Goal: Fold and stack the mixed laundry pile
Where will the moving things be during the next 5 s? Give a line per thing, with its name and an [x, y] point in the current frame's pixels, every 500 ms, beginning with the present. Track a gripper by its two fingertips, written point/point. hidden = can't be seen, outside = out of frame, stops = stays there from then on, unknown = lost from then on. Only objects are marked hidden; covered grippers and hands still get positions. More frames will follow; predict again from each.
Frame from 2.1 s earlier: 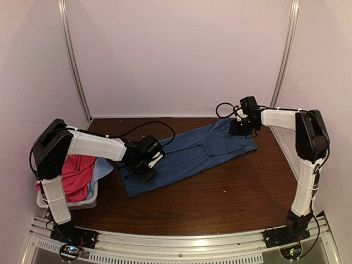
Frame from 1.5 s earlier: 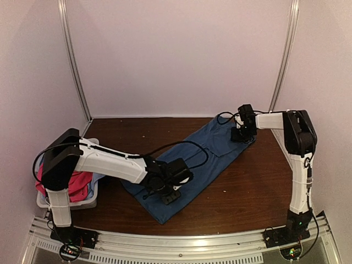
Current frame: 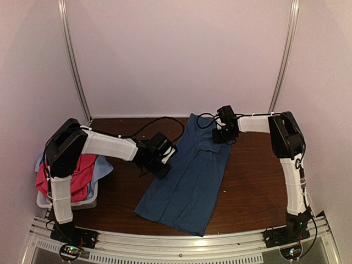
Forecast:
dark blue T-shirt: [190, 177] [189, 177] [188, 177] [187, 175] [185, 171] [184, 169] [184, 169] [184, 169] [184, 169] [184, 179] [185, 171]
left gripper: [161, 179]/[168, 171] [158, 181]/[165, 173] [160, 169]/[166, 161] [164, 147]/[169, 140] [159, 146]/[163, 141] [149, 171]/[154, 167] [136, 212]/[143, 207] [142, 219]/[147, 215] [148, 219]/[150, 216] [146, 232]/[150, 229] [156, 207]/[159, 204]
right gripper: [215, 142]/[213, 136] [208, 139]/[205, 133] [205, 136]/[202, 131] [208, 135]/[205, 131] [208, 137]/[206, 134] [215, 161]/[211, 157] [224, 199]/[217, 195] [217, 214]/[213, 210] [212, 216]/[209, 213] [216, 227]/[213, 225] [213, 204]/[211, 201]

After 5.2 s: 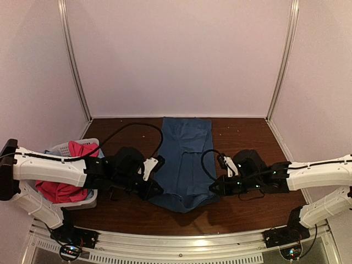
dark blue T-shirt: [185, 166] [186, 157] [186, 152] stops
left gripper: [161, 194]/[163, 191] [166, 163]/[168, 160] [166, 150]/[168, 147] [164, 147]/[167, 143] [165, 145]/[167, 141] [158, 140]/[164, 134] [158, 146]/[166, 141] [165, 169]/[173, 164] [164, 177]/[170, 173] [160, 179]/[165, 176] [156, 181]/[159, 179]
right gripper: [211, 191]/[209, 188] [212, 160]/[210, 156] [210, 150]/[208, 147] [209, 146]/[207, 143] [208, 145]/[204, 141] [210, 139]/[205, 134] [210, 145]/[202, 140] [204, 167]/[195, 160] [206, 174]/[199, 168] [212, 176]/[207, 172] [217, 179]/[214, 176]

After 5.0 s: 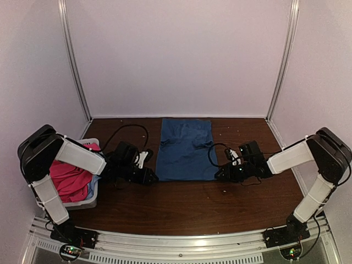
dark blue T-shirt: [186, 151] [186, 154] [186, 161] [185, 159] [186, 162] [186, 166] [186, 183] [185, 179] [185, 179] [186, 179] [188, 175]
left gripper: [156, 182]/[159, 179] [158, 184]/[160, 181] [155, 179]/[157, 177] [150, 154]/[151, 152] [153, 156]/[154, 153] [156, 157]/[158, 155] [154, 169]/[156, 166] [152, 162]/[155, 158] [156, 165]/[163, 160] [169, 171]/[177, 167] [165, 156]/[172, 152]
right gripper: [217, 179]/[215, 176] [218, 182]/[215, 180] [221, 178]/[218, 175] [221, 155]/[219, 153] [217, 157]/[215, 154] [213, 159]/[211, 155] [215, 172]/[212, 169] [214, 160]/[210, 157] [210, 160]/[203, 156] [199, 167]/[191, 163] [199, 155]/[192, 151]

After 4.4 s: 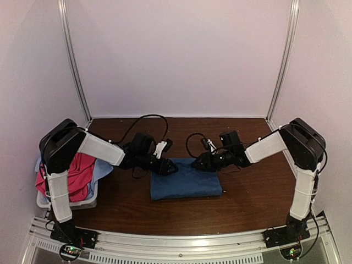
dark blue T-shirt: [185, 179] [188, 175] [188, 175] [187, 175] [187, 175] [188, 174] [187, 172] [187, 169] [188, 168] stops
left gripper: [170, 174]/[178, 169] [164, 156]/[171, 152] [171, 158]/[181, 152] [171, 188]/[181, 183] [168, 184]/[178, 180] [169, 185]/[178, 182] [169, 186]/[179, 182] [185, 183]/[194, 175] [212, 193]/[215, 183] [216, 190]/[219, 181] [219, 188]/[222, 180]
right gripper: [199, 169]/[191, 165] [199, 155]/[191, 151] [201, 157]/[192, 152] [201, 185]/[193, 179] [203, 181]/[197, 174] [203, 181]/[197, 174] [209, 178]/[203, 171] [222, 169]/[217, 162] [230, 184]/[225, 176] [227, 185]/[222, 175] [225, 186]/[219, 174]

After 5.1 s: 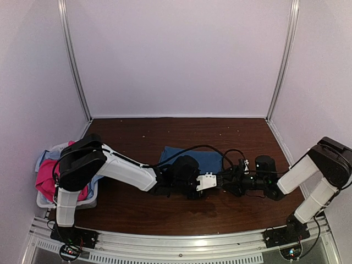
dark blue T-shirt: [191, 169] [191, 169] [191, 170] [212, 165] [234, 161] [258, 152] [263, 145] [223, 156] [210, 157] [209, 157] [205, 157]
left gripper: [220, 188]/[223, 179] [221, 188]/[224, 180] [222, 189]/[224, 180] [206, 188]/[213, 179] [191, 187]/[202, 178] [175, 184]/[189, 174] [160, 174]/[172, 163] [139, 155]/[148, 142] [137, 149]/[143, 140] [166, 154]/[172, 148] [176, 157]/[181, 153]
right gripper: [223, 186]/[217, 174] [219, 184]/[214, 173] [216, 182]/[211, 172] [235, 170]/[231, 162] [254, 158]/[251, 153] [268, 142]/[268, 139] [250, 133]/[253, 130] [197, 163]/[202, 159] [181, 144]/[189, 143] [215, 149]/[216, 147] [233, 154]/[229, 150]

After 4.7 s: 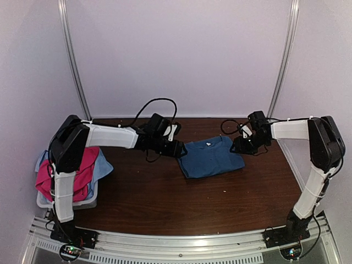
dark blue T-shirt: [209, 157] [201, 158] [196, 158] [195, 158] [187, 153] [160, 140] [137, 131] [134, 131] [134, 130] [135, 127] [135, 127]
left gripper: [181, 157]/[187, 152] [171, 157]/[176, 153] [168, 158]/[172, 153] [183, 160]/[190, 149] [190, 163]/[198, 150] [168, 151]/[174, 141] [143, 140]/[148, 131] [138, 140]/[144, 130] [138, 155]/[143, 145] [144, 143]/[148, 133] [131, 139]/[136, 127]
right gripper: [233, 153]/[230, 150] [234, 154]/[229, 150] [232, 156]/[226, 150] [227, 158]/[221, 152] [235, 157]/[230, 150] [244, 156]/[238, 149] [244, 157]/[238, 150] [244, 156]/[238, 149] [252, 148]/[248, 139] [253, 148]/[248, 140] [251, 146]/[243, 137]

